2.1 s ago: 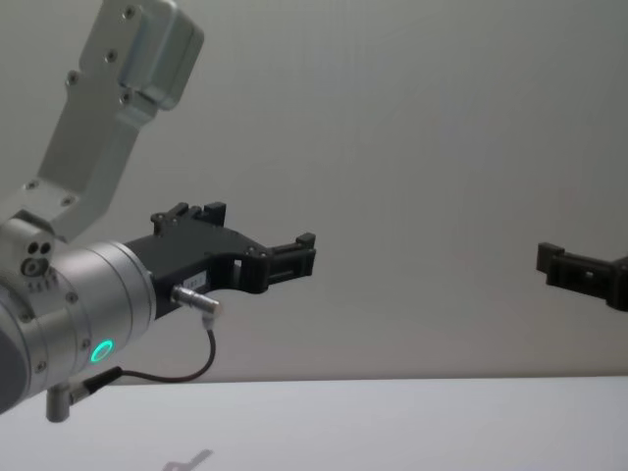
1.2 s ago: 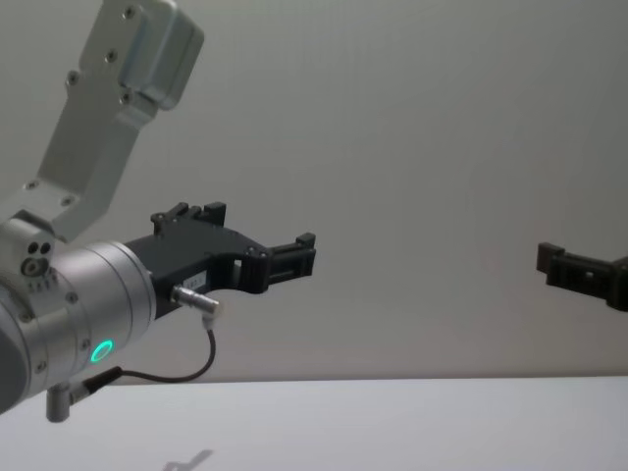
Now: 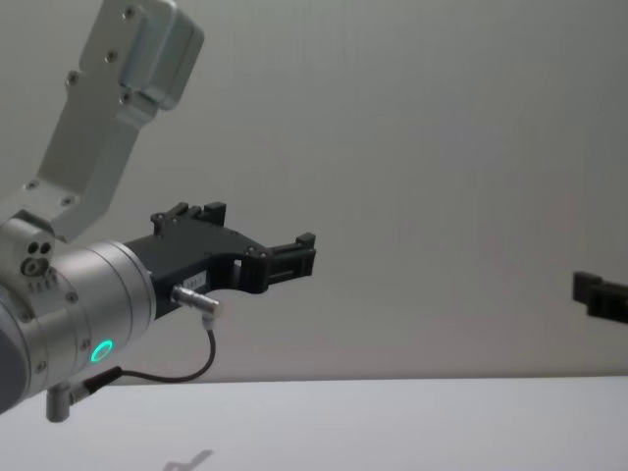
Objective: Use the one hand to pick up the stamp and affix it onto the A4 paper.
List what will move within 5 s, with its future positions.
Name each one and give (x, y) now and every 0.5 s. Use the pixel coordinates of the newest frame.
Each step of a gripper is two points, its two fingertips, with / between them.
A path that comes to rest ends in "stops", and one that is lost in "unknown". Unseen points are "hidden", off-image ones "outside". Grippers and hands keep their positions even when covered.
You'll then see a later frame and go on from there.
right gripper: (581, 286)/(626, 261) (620, 338)/(626, 313) (626, 381)/(626, 356) (618, 435)/(626, 410) (622, 469)/(626, 451) outside outside outside outside outside outside

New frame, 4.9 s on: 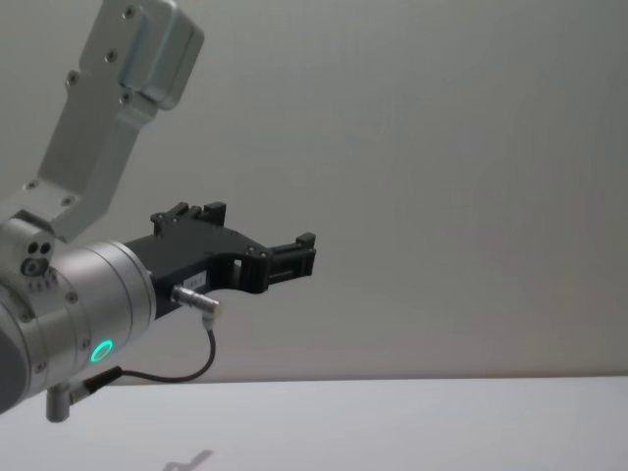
wooden block stamp: hidden hidden hidden hidden (623, 469) (590, 443) (535, 397) (488, 431) (441, 464) hidden hidden

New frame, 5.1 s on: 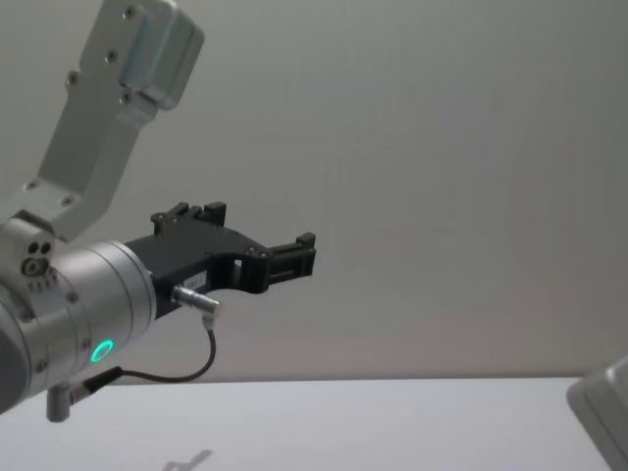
wooden block stamp: hidden hidden hidden hidden (488, 417) (562, 399) (613, 416) (626, 440) hidden hidden hidden
right gripper: outside outside outside outside (465, 416)/(500, 407) (540, 398)/(576, 389) (581, 398)/(617, 390) outside outside outside outside

